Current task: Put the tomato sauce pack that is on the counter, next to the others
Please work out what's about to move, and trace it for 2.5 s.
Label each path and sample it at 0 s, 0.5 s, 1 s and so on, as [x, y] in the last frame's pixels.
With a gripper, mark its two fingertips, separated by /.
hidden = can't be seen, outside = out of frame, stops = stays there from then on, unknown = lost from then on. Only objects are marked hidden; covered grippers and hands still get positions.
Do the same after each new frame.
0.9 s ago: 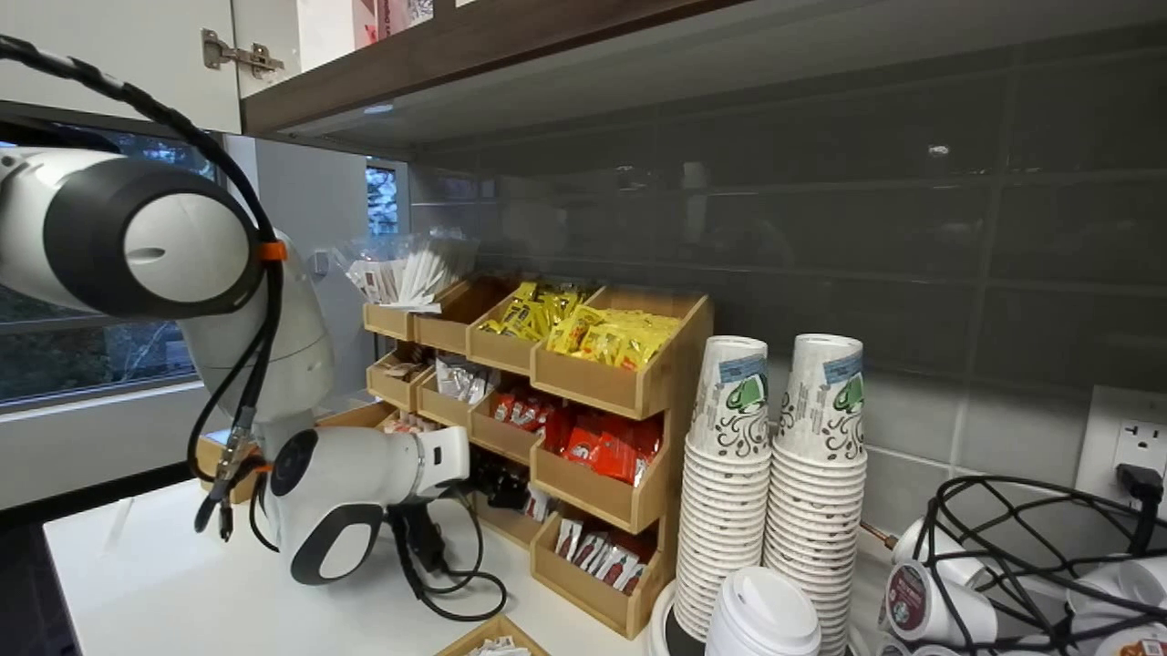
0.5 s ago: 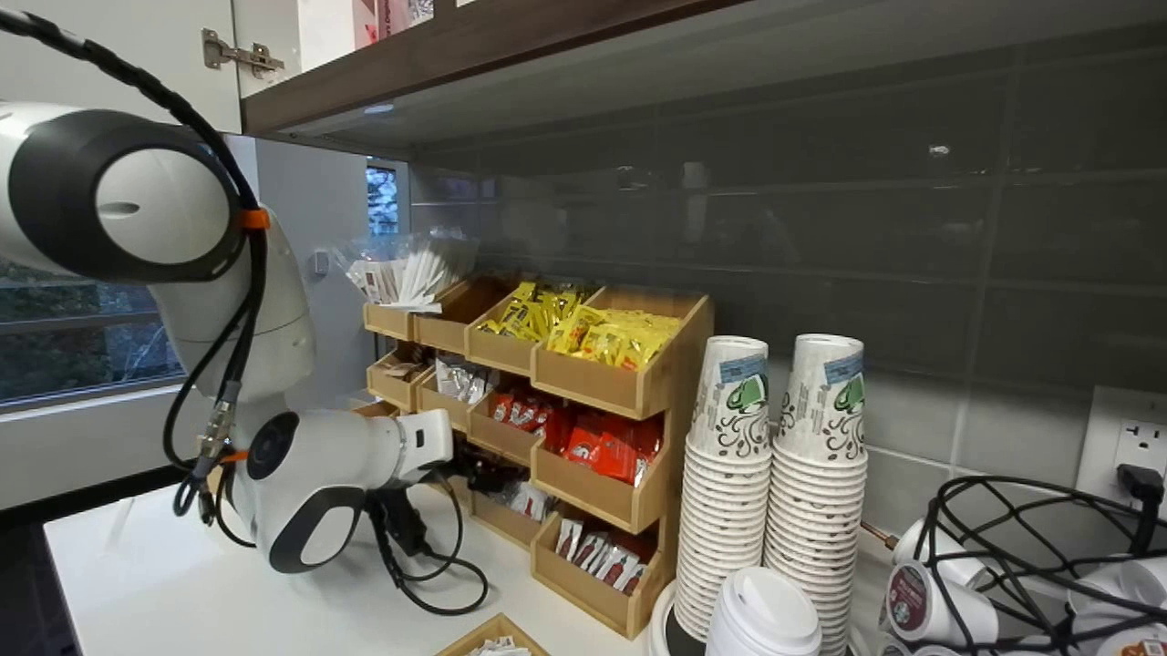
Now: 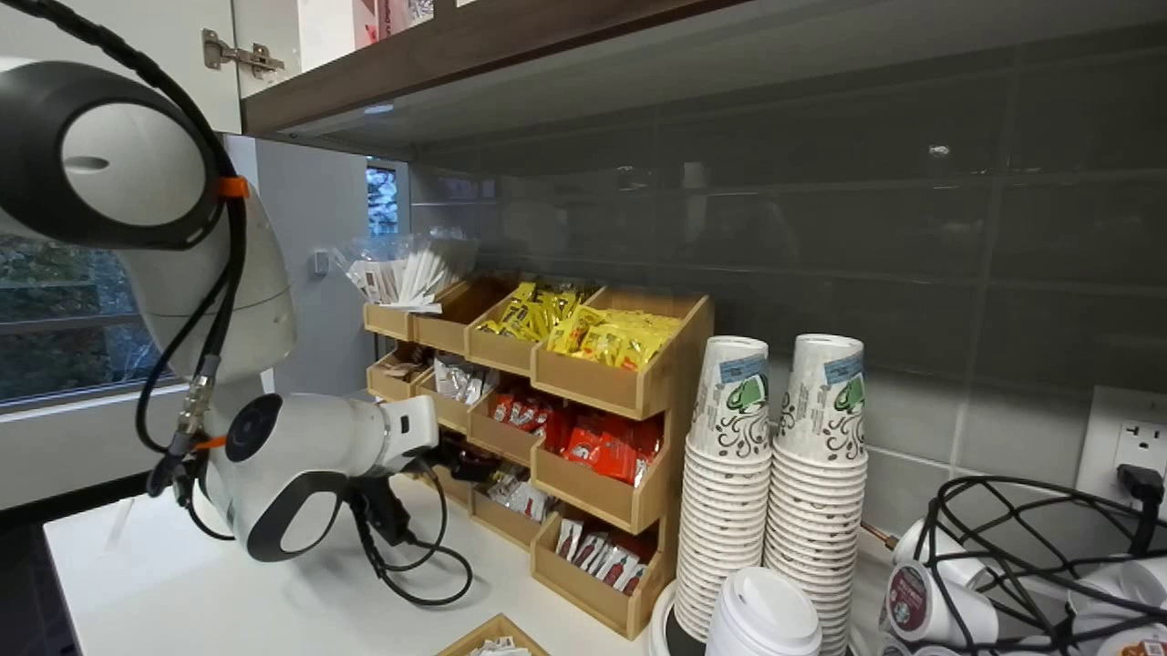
gripper: [494, 464]/[460, 439] [493, 459]/[456, 438] [508, 458]/[469, 440] [509, 478]/[465, 460] [504, 491]/[458, 473] [494, 481]/[448, 464]

